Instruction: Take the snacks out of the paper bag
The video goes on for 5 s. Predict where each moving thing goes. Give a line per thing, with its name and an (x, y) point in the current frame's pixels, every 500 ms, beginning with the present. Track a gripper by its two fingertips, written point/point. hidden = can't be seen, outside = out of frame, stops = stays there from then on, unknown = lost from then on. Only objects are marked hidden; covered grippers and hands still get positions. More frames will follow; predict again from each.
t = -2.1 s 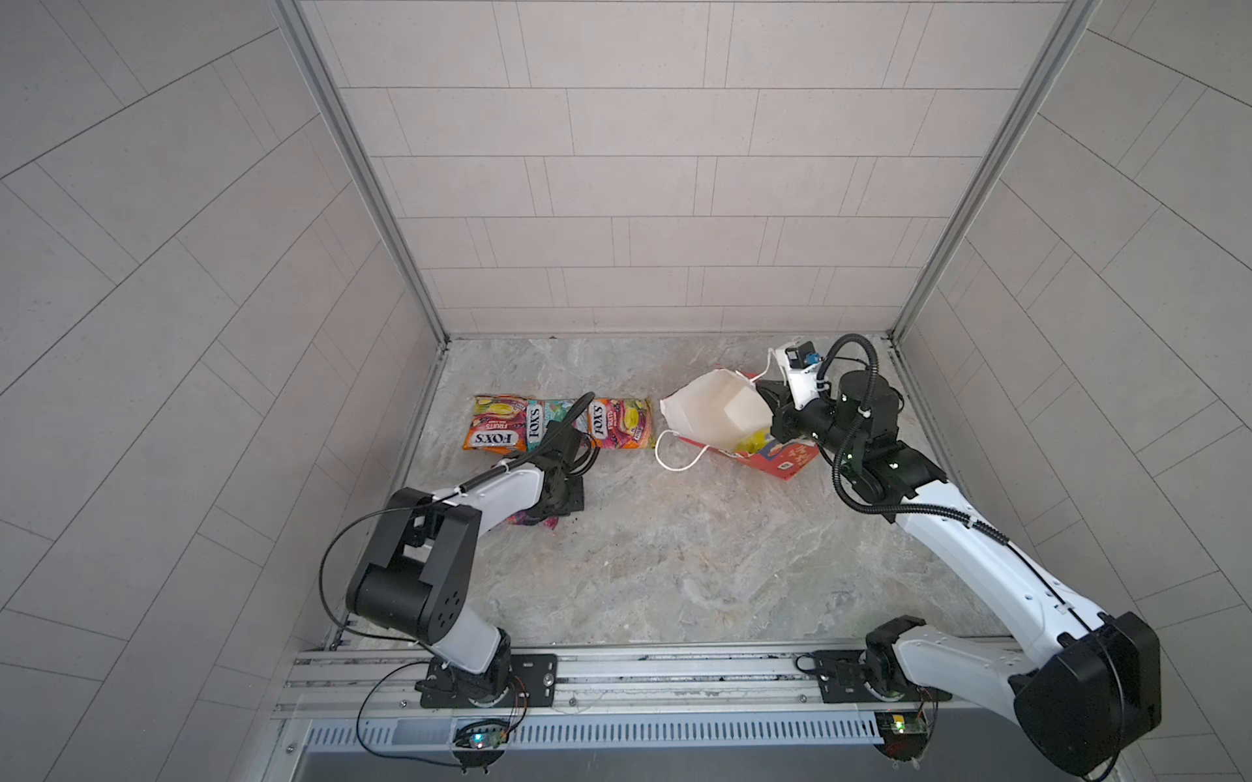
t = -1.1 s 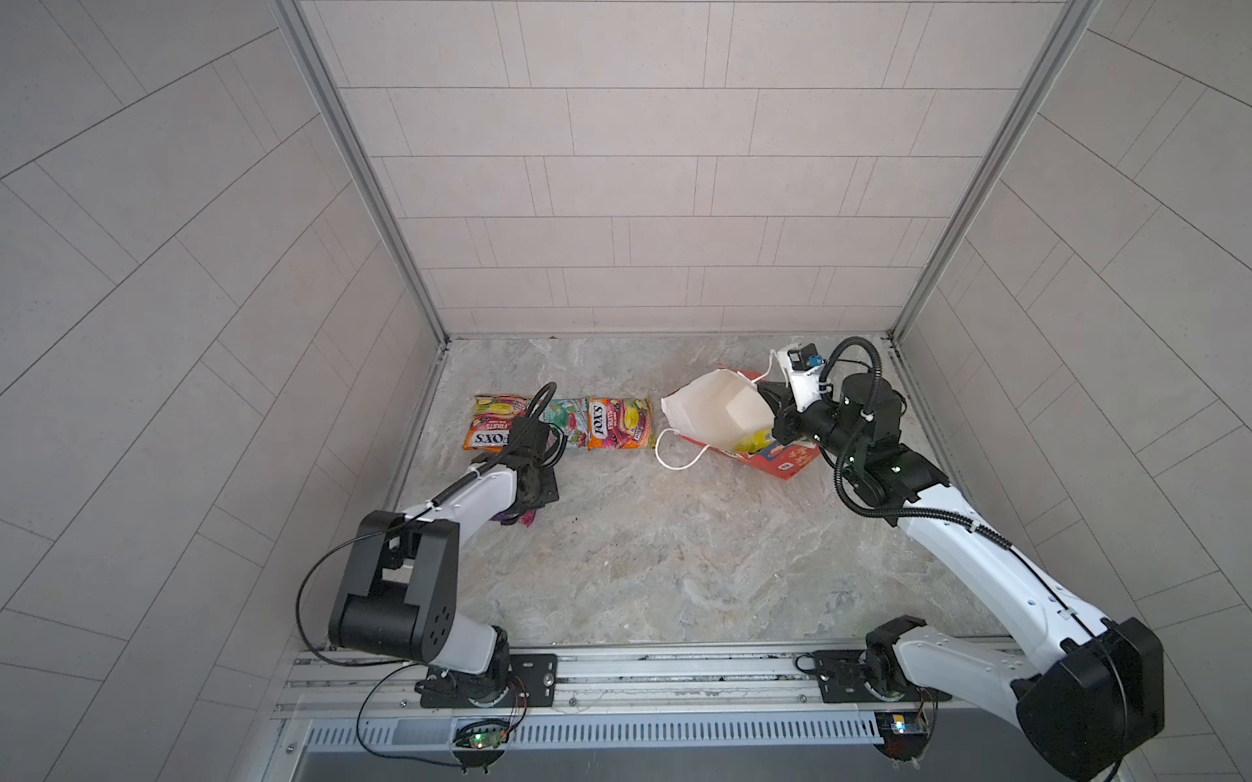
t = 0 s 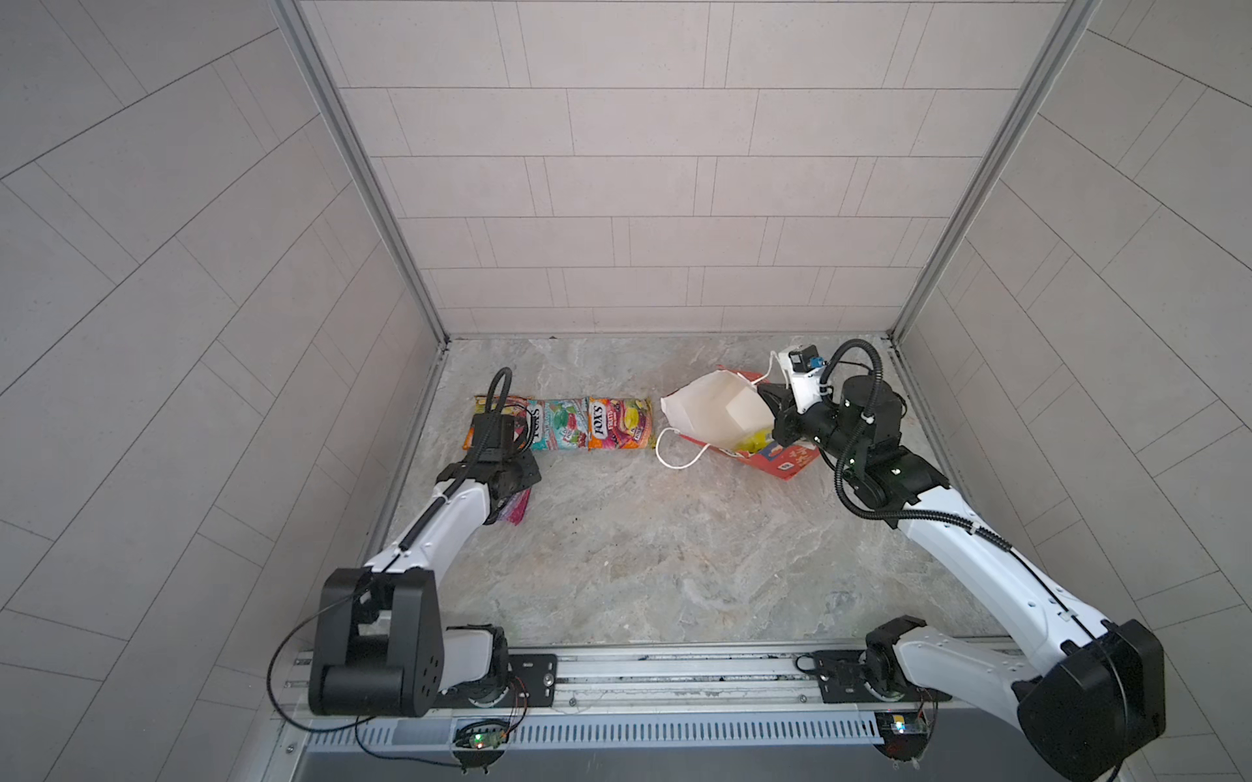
red paper bag: (739, 424) (734, 428) (736, 448) (746, 462) (750, 465) (745, 466) (745, 470) (743, 470) (740, 465) stops
yellow snack packet: (753, 442) (749, 446) (743, 469) (764, 482) (768, 484) (762, 482) (756, 481) (754, 480) stops
green candy packet: (765, 452) (763, 457) (757, 487) (775, 497) (777, 499) (775, 495) stops
left gripper: (499, 479)/(526, 487) (575, 440)/(591, 471) (669, 481)/(677, 508) (732, 516)/(731, 552) (751, 519)/(745, 556) (740, 520)/(739, 549) (711, 482)/(721, 498) (735, 486)/(733, 514) (751, 487)/(750, 514) (756, 482)/(758, 509) (759, 478)/(762, 504)
right gripper: (757, 385)/(761, 391) (749, 391)/(753, 397) (734, 424)/(738, 430) (746, 425)/(750, 431) (745, 423)/(749, 429) (738, 428)/(741, 434) (738, 434)/(741, 440) (736, 431)/(740, 437) (736, 423)/(739, 429) stops

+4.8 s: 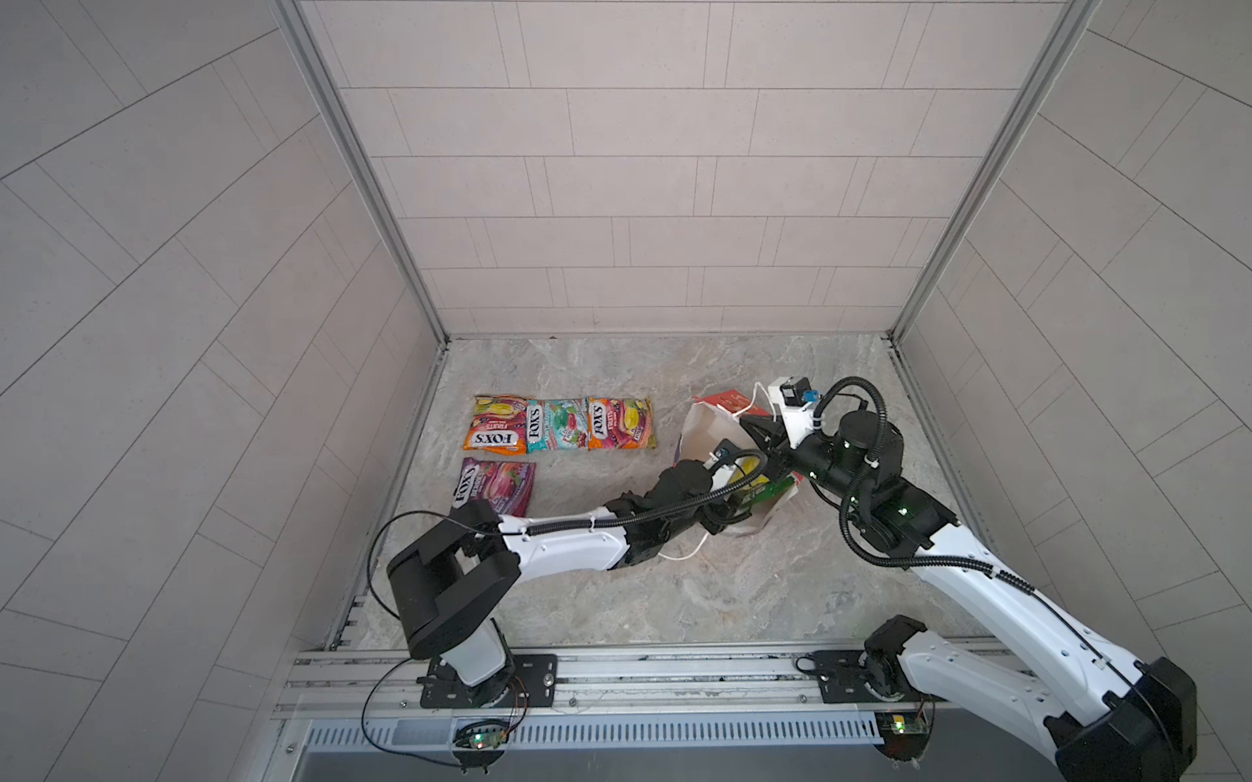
red paper bag: (738, 457) (736, 459) (736, 459) (735, 459) (734, 456) (733, 451) (733, 446) (742, 437) (751, 428) stops
yellow snack packet: (753, 471) (755, 469) (755, 469) (755, 469) (755, 463) (746, 457) (735, 449) (710, 436) (686, 423) (634, 433) (575, 450)
left gripper: (755, 481)/(757, 508) (765, 473)/(769, 499) (765, 467)/(773, 489) (762, 471)/(766, 481) (753, 469)/(757, 477) (738, 470)/(742, 478) (720, 468)/(724, 476) (690, 455)/(693, 461) (659, 441)/(663, 447) (612, 446)/(616, 452) (560, 456)/(563, 463)
right gripper: (739, 416)/(743, 422) (738, 414)/(741, 420) (738, 414)/(741, 420) (738, 414)/(741, 420) (738, 413)/(741, 418) (741, 410)/(745, 416) (746, 407)/(750, 413) (759, 400)/(763, 406) (772, 392)/(776, 398) stops

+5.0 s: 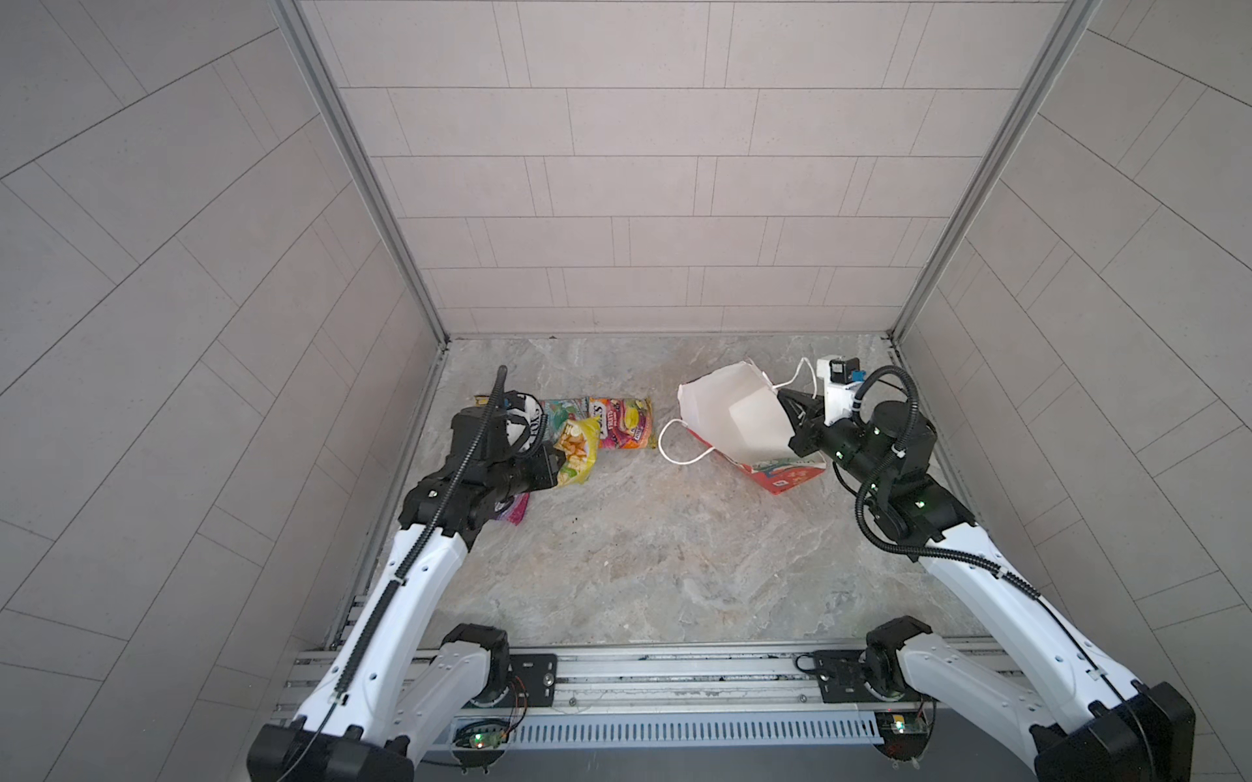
yellow snack packet: (575, 450) (575, 484) (572, 487) stops
left gripper: (560, 456)/(563, 463) (563, 481)/(567, 488) (562, 481)/(566, 487) (555, 471)/(559, 477) (548, 468)/(553, 478) (551, 470)/(558, 481) (559, 476)/(569, 483) (563, 479)/(575, 485) (560, 484)/(572, 490) (560, 485)/(571, 491) (609, 459)/(609, 484)
right gripper: (777, 391)/(780, 397) (777, 391)/(780, 397) (777, 393)/(780, 399) (778, 393)/(782, 399) (779, 393)/(782, 399) (779, 393)/(782, 399) (779, 393)/(782, 399) (779, 393)/(782, 399) (779, 393)/(782, 399) (777, 395)/(781, 400) (751, 409)/(754, 415)

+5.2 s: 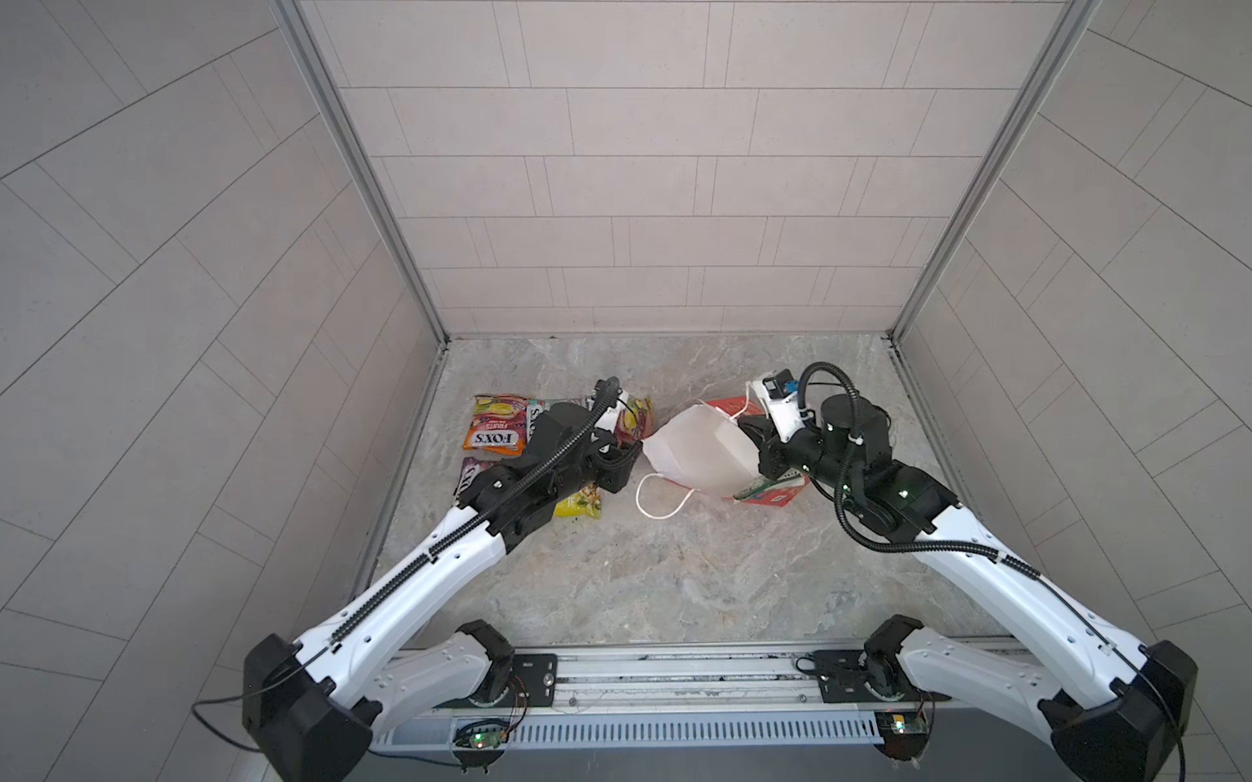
green candy packet: (763, 483) (759, 489) (753, 495) (747, 501) (745, 508) (745, 506) (747, 500) (747, 493) (746, 486) (739, 479) (733, 474)
left gripper: (634, 446)/(628, 481) (689, 477)/(691, 502) (712, 481)/(720, 506) (727, 490)/(734, 514) (731, 497)/(739, 519) (741, 493)/(749, 517) (749, 486)/(757, 510) (754, 483)/(761, 501) (755, 484)/(760, 496) (746, 491)/(750, 498) (734, 495)/(738, 501)
right gripper: (738, 416)/(741, 422) (726, 426)/(730, 432) (718, 413)/(722, 418) (716, 424)/(720, 430) (716, 434)/(720, 440) (713, 429)/(717, 435) (714, 425)/(718, 430) (718, 421)/(722, 427) stops

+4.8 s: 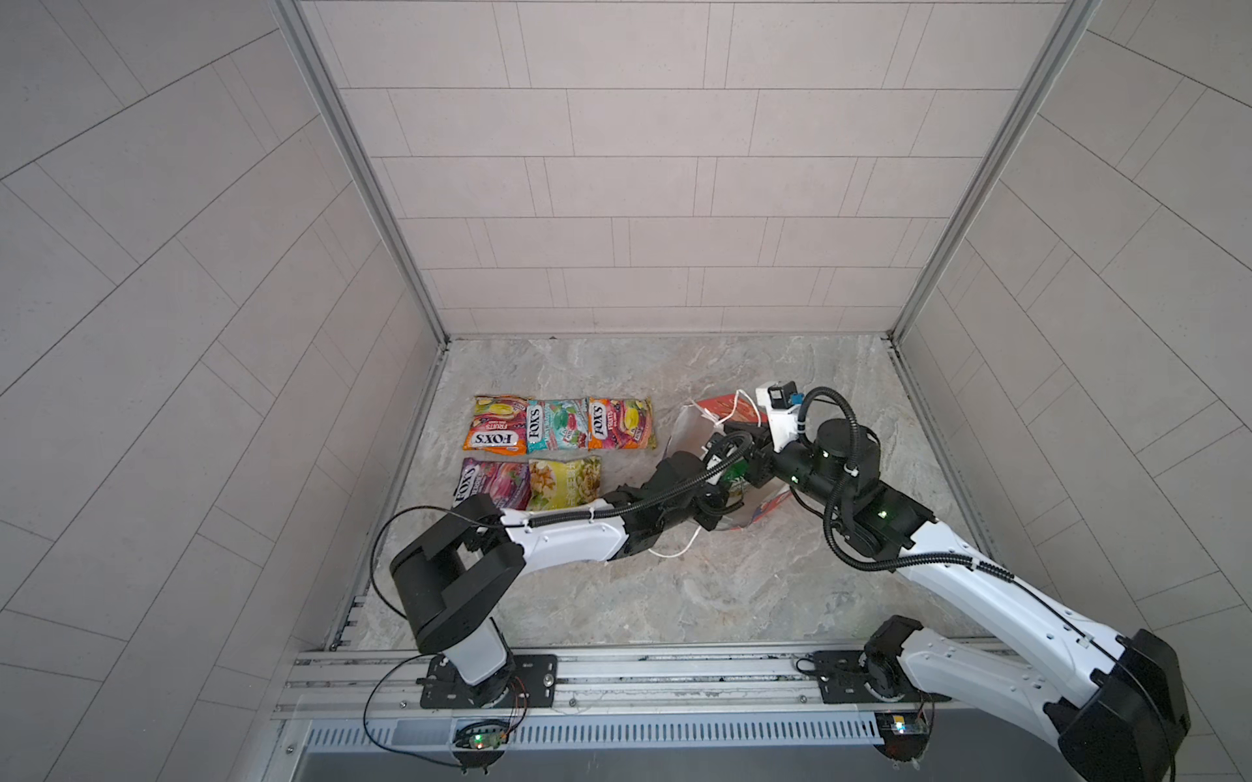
red paper bag: (726, 457) (730, 455) (734, 452) (743, 439) (750, 431) (759, 421) (769, 415) (750, 400) (728, 401) stops
green candy packet: (734, 475) (733, 472) (732, 469) (732, 455) (714, 430) (651, 404) (603, 432) (620, 454) (628, 473) (620, 483) (623, 487)
left gripper: (738, 497)/(741, 502) (729, 492)/(734, 499) (720, 487)/(726, 495) (712, 475)/(718, 483) (687, 451)/(691, 459) (628, 418)/(632, 424) (596, 442)/(599, 448) (616, 464)/(620, 470) (620, 477)/(624, 483) (601, 480)/(606, 488) (597, 479)/(603, 490)
right gripper: (724, 422)/(728, 428) (731, 417)/(735, 423) (738, 413)/(741, 418) (759, 396)/(763, 402) (764, 388)/(768, 394) (782, 378)/(784, 384) (796, 363)/(798, 369) (786, 343)/(786, 348) (767, 342)/(767, 348) (764, 352)/(765, 358) (767, 354)/(768, 360)

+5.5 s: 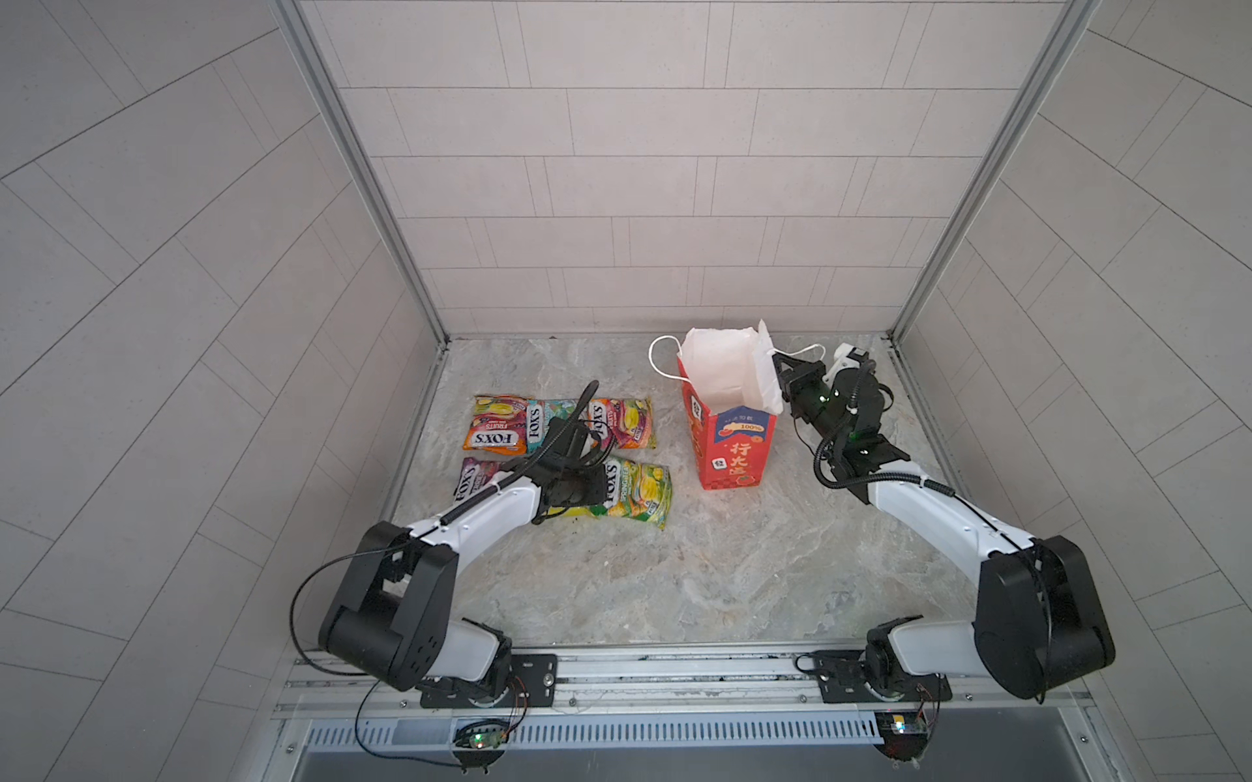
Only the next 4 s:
left gripper: (597, 477)/(604, 493) (587, 471)/(602, 491) (571, 448)/(596, 457) (538, 434)/(572, 438) (479, 462)/(516, 459) (460, 486)/(503, 479) (475, 477)/(530, 475) (486, 455)/(547, 455) (487, 440)/(546, 440)
right gripper: (773, 354)/(773, 360) (774, 350)/(771, 361) (794, 341)/(788, 358) (832, 376)/(820, 407) (858, 432)/(838, 469) (842, 456)/(873, 476) (820, 452)/(884, 458) (813, 441)/(875, 445) (814, 436)/(876, 440)

